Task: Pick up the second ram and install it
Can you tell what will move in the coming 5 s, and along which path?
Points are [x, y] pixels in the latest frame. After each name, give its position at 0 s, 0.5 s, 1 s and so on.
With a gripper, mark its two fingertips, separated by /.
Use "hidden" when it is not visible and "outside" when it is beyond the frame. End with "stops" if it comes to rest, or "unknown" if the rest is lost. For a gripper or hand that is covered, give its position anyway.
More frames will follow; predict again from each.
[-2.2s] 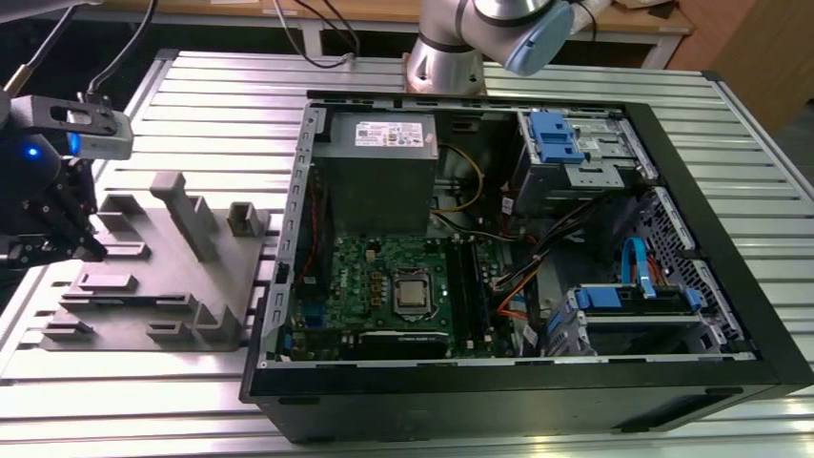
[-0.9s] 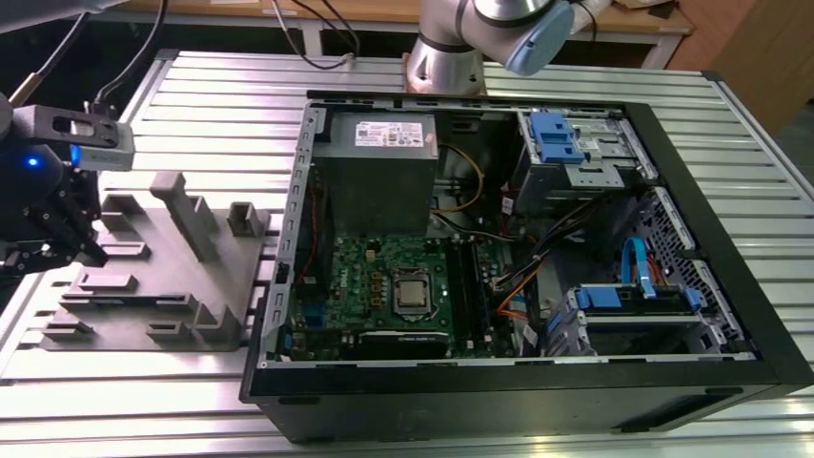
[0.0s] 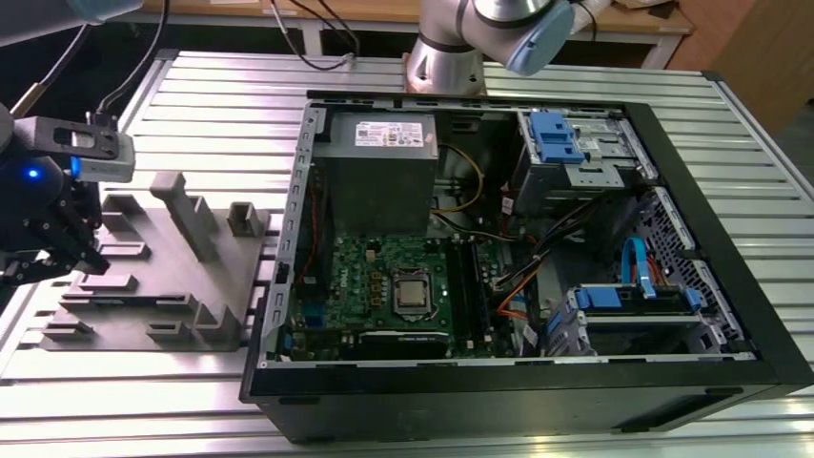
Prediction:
gripper: [103, 286]/[103, 286] [104, 291]/[104, 291] [106, 296]/[106, 296] [106, 296]/[106, 296] [108, 298]/[108, 298] [111, 301]/[111, 301] [113, 303]/[113, 303] stops

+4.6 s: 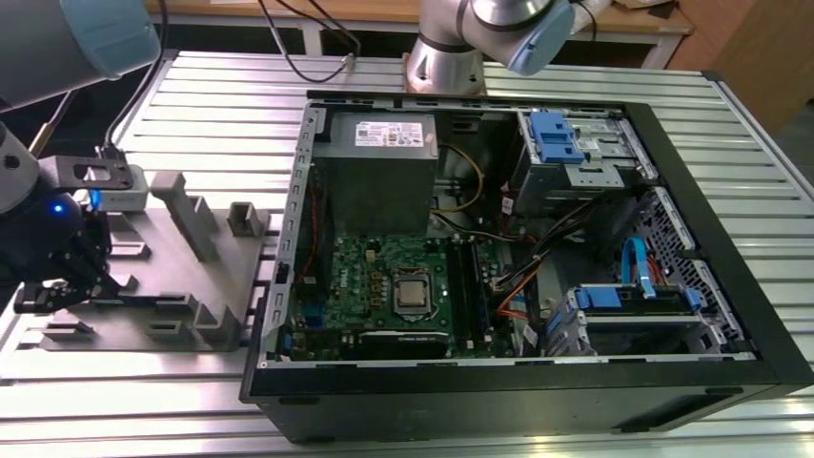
gripper: [116, 307]/[116, 307] [115, 308]/[115, 308] [115, 308]/[115, 308] [117, 302]/[112, 313] [119, 299]/[111, 318] [120, 300]/[113, 320] stops

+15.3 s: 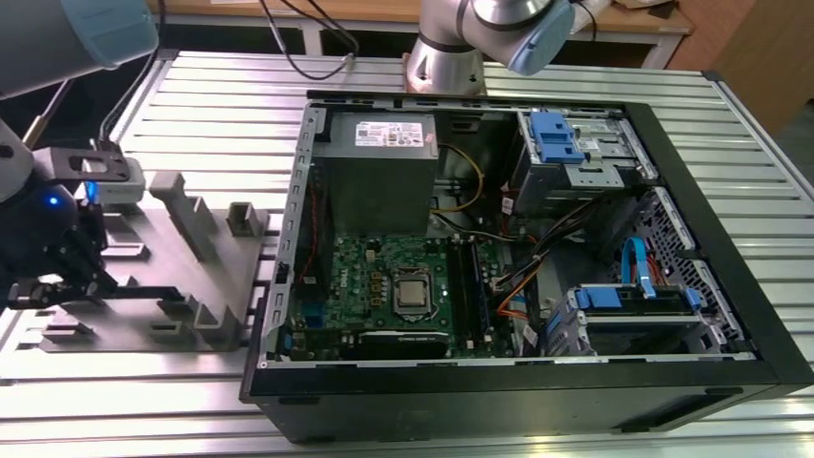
RAM stick: [117, 293] [111, 286] [106, 280] [99, 273] [93, 265] [84, 256] [78, 250] [77, 248] [75, 247] stops
gripper: [111, 305]/[111, 305] [105, 299]/[105, 299] [98, 293]/[98, 293] [89, 286]/[89, 286] [81, 279]/[81, 279] [71, 270]/[71, 270] [61, 262]/[61, 262] [59, 260]/[59, 260] stops

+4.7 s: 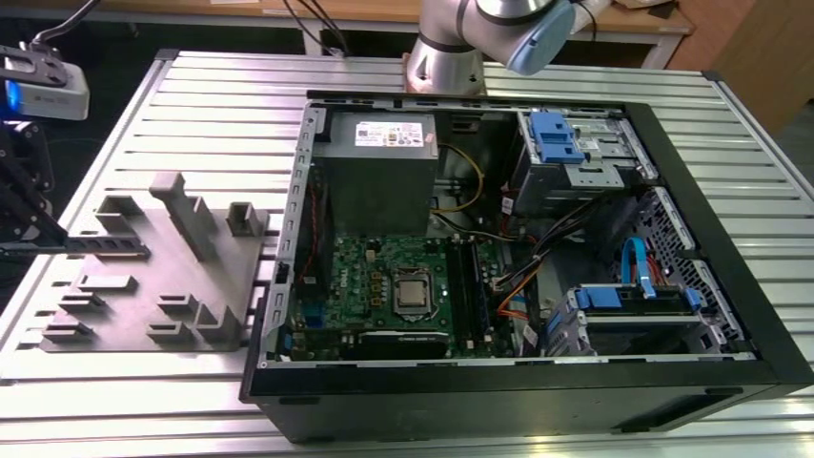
RAM stick: [73, 244] [69, 240] [66, 236] [61, 231] [56, 225] [50, 219] [44, 212] [37, 206] [31, 199] [25, 192] [22, 188]
gripper: [58, 259]/[58, 259] [54, 255]/[54, 255] [49, 251]/[49, 251] [43, 246]/[43, 246] [37, 241]/[37, 241] [30, 235]/[30, 235] [22, 228]/[22, 228] [14, 222]/[14, 222] [6, 214]/[6, 214] [0, 210]/[0, 210] outside

